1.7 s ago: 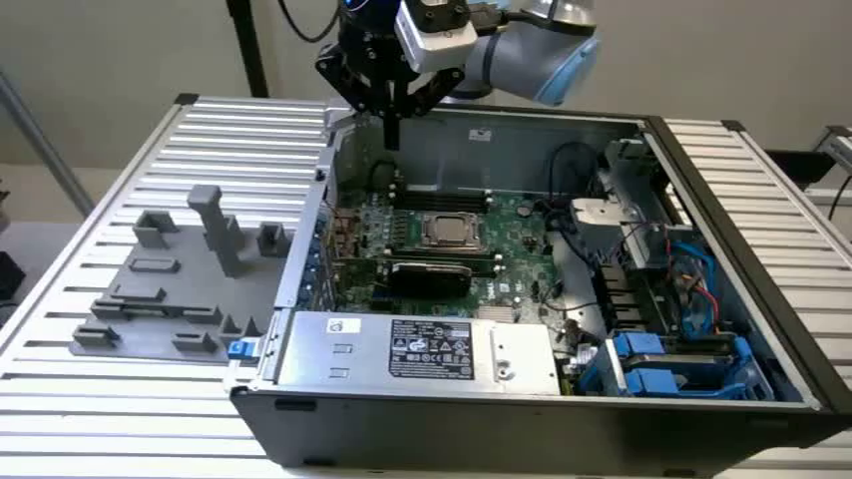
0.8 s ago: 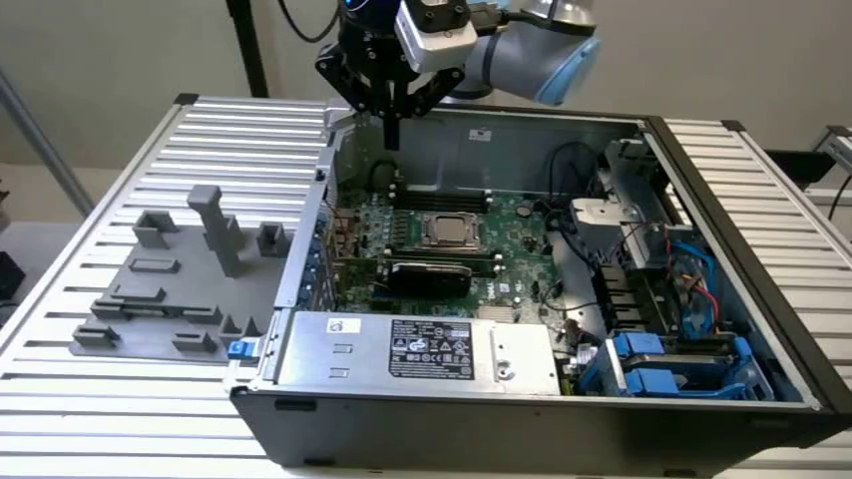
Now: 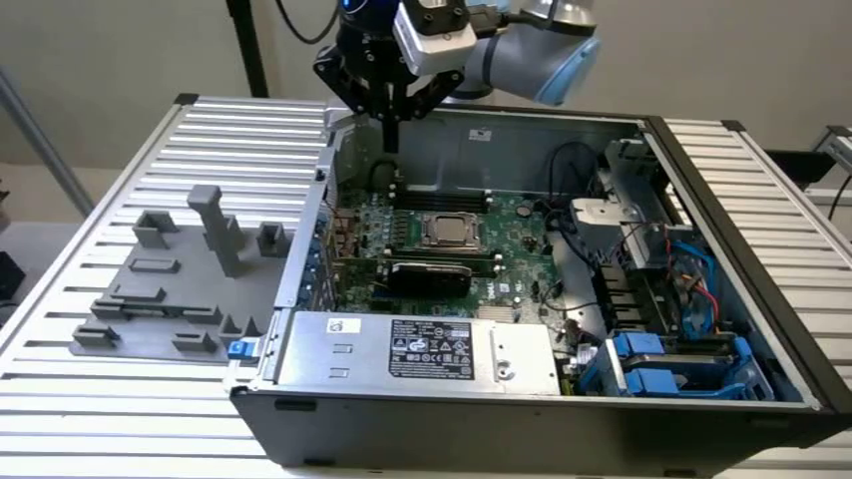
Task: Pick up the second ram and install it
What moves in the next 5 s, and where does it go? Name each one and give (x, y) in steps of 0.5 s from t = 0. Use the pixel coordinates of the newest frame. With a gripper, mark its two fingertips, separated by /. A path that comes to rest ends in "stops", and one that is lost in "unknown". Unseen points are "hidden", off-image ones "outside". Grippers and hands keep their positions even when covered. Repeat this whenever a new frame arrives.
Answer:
gripper: (393, 148)/(393, 148) (382, 157)/(381, 157) (359, 162)/(358, 162) (334, 165)/(334, 165) (310, 167)/(309, 167) (285, 168)/(285, 168) (261, 170)/(261, 170) (237, 172)/(236, 172) (213, 175)/(212, 175) (189, 177)/(188, 177) (165, 180)/(164, 180)

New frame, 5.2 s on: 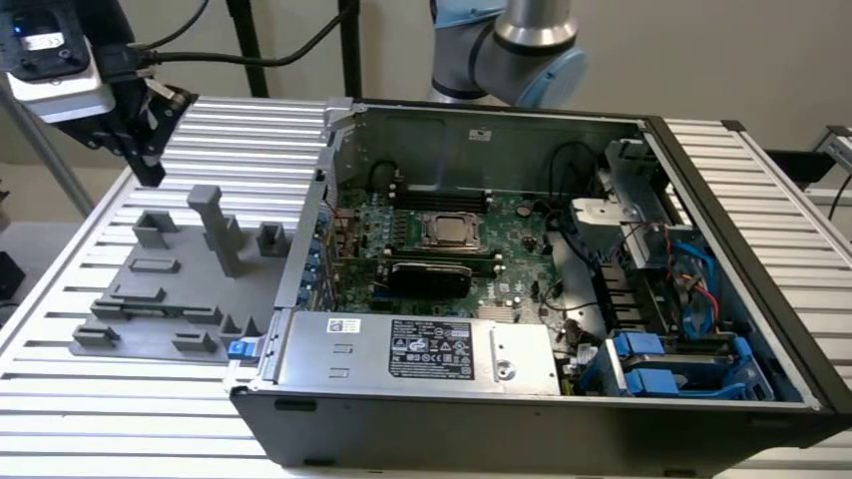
gripper: (155, 181)/(154, 181) (131, 185)/(131, 185) (111, 188)/(111, 188) stops

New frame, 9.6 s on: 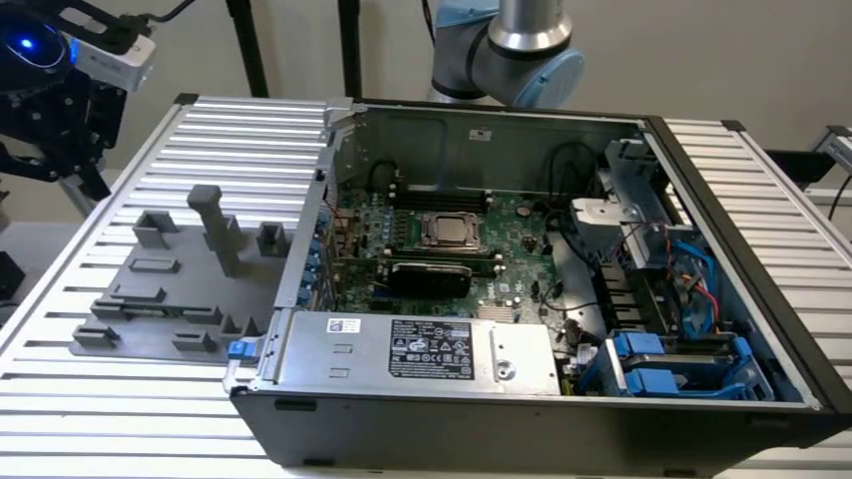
gripper: (100, 194)/(99, 195) (99, 195)/(98, 196) (98, 197)/(98, 197) (98, 199)/(97, 199) (96, 201)/(96, 201) (98, 204)/(98, 204) (103, 207)/(103, 208) (106, 211)/(105, 211) (111, 211)/(105, 218) (118, 210)/(103, 228) (123, 215)/(106, 237)

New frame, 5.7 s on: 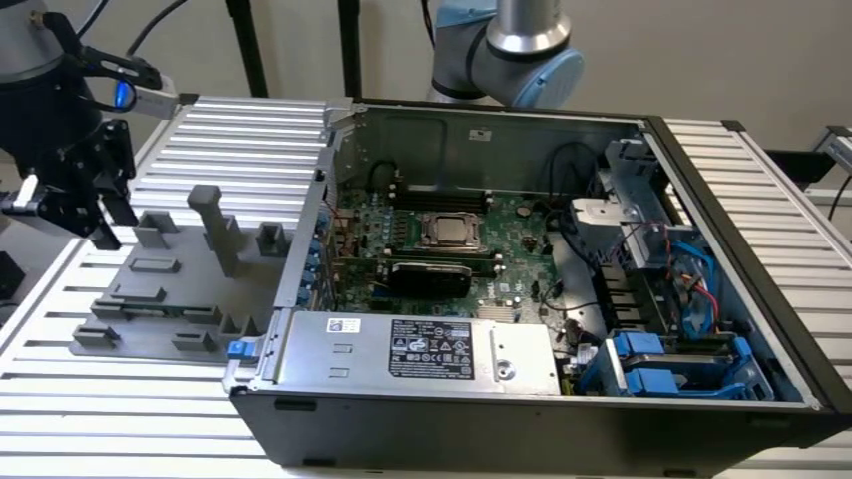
gripper: (128, 224)/(112, 247) (131, 230)/(116, 253) (135, 236)/(120, 259) (139, 242)/(124, 265) (142, 247)/(128, 270) (145, 253)/(131, 276) (146, 258)/(133, 281) (148, 265)/(135, 288) (150, 272)/(138, 295) (153, 278)/(140, 301) (156, 284)/(144, 307)

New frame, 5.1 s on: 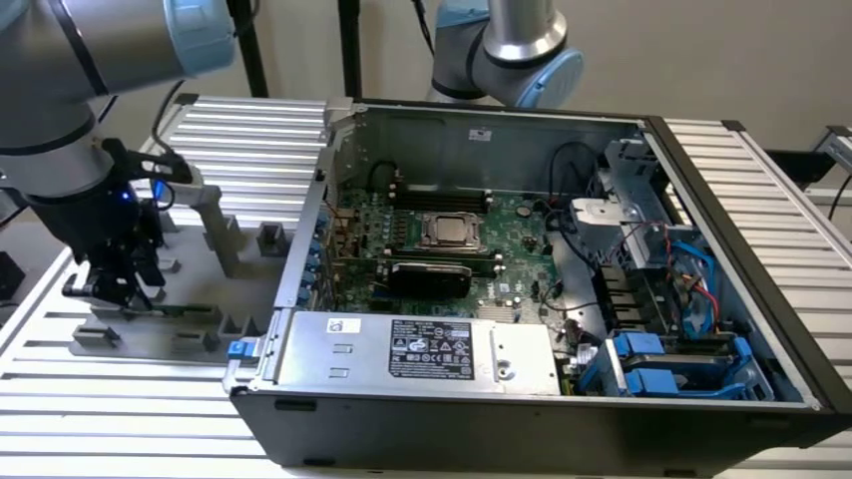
gripper: (157, 285)/(144, 308) (161, 291)/(149, 314) (163, 294)/(151, 317) (164, 297)/(152, 320) (164, 298)/(153, 320) (163, 304)/(157, 316) stops

